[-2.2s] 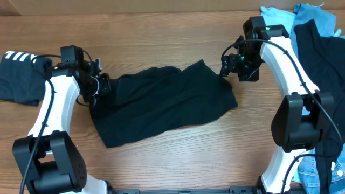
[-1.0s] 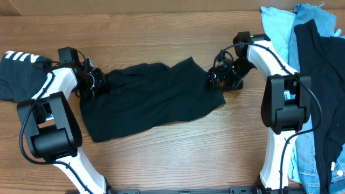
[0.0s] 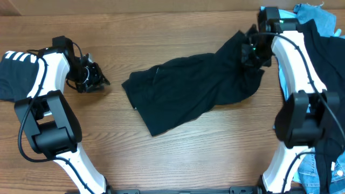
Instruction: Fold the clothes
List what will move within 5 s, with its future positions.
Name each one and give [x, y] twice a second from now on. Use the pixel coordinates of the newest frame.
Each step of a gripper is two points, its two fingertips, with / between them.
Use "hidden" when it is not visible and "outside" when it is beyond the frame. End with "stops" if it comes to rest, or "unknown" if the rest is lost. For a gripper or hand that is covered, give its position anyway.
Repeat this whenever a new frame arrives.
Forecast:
black garment with white markings: [195, 84] [169, 95] [163, 98] [163, 97] [163, 97] [163, 98] [161, 100] stops
robot's right gripper: [241, 66]/[242, 66] [160, 94]/[163, 92] [145, 111]/[158, 99] [196, 86]/[216, 79] [190, 99]/[208, 93] [168, 84]/[168, 84] [139, 101]/[146, 95] [160, 92]/[172, 85] [146, 95]/[148, 93] [127, 111]/[140, 99] [145, 77]/[159, 80]

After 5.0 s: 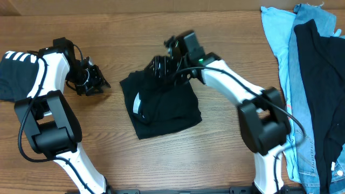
black garment with white markings: [160, 99] [160, 109] [160, 109] [160, 109] [160, 109] [160, 109] [160, 109] [161, 110] [151, 140] [151, 139] [155, 142]
robot's left gripper: [103, 91]/[110, 86] [103, 91]/[109, 86] [100, 93]/[111, 86] [100, 93]/[111, 86] [100, 93]/[110, 85] [99, 93]/[110, 85] [99, 93]/[110, 86] [99, 93]/[110, 86] [97, 93]/[110, 85] [124, 93]/[138, 94] [131, 114]/[149, 117]
robot's right gripper: [146, 71]/[160, 75] [142, 79]/[155, 80] [124, 112]/[137, 109] [157, 99]/[178, 96] [144, 132]/[150, 128] [129, 123]/[132, 120] [127, 139]/[137, 130] [151, 80]/[160, 75] [136, 128]/[147, 117] [180, 111]/[204, 107] [183, 125]/[207, 122]

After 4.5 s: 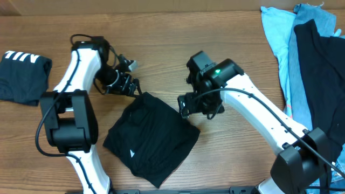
black garment with white markings: [151, 138] [156, 143] [155, 114] [149, 98] [166, 104] [84, 76] [30, 64] [25, 70] [23, 74] stops
robot's left gripper: [125, 94]/[140, 95] [133, 115]/[150, 118] [127, 92]/[128, 91] [116, 90]/[129, 80] [154, 94]/[155, 94] [48, 67]/[49, 66] [3, 51]/[4, 50] outside [34, 66]/[34, 66] [136, 70]/[158, 73] [121, 75]/[150, 81]
robot's right gripper: [181, 115]/[205, 112] [183, 125]/[207, 122] [183, 124]/[207, 121] [183, 124]/[206, 121] [182, 123]/[206, 120] [182, 124]/[206, 121] [183, 125]/[207, 122] [182, 124]/[206, 121] [180, 112]/[193, 111] [212, 73]/[236, 77] [236, 85]/[265, 86]

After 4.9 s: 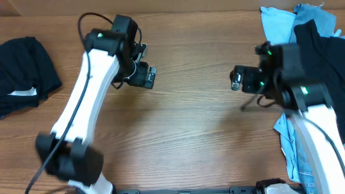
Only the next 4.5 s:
robot's left gripper: [125, 81]/[152, 85] [96, 111]/[128, 117] [96, 115]/[128, 121] [96, 115]/[128, 121] [96, 115]/[128, 121] [96, 115]/[128, 121] [105, 108]/[134, 114] [107, 112]/[135, 118] stops
robot's right gripper: [231, 77]/[259, 79] [243, 112]/[273, 111] [249, 127]/[279, 125] [244, 107]/[272, 102] [242, 110]/[269, 108] stops

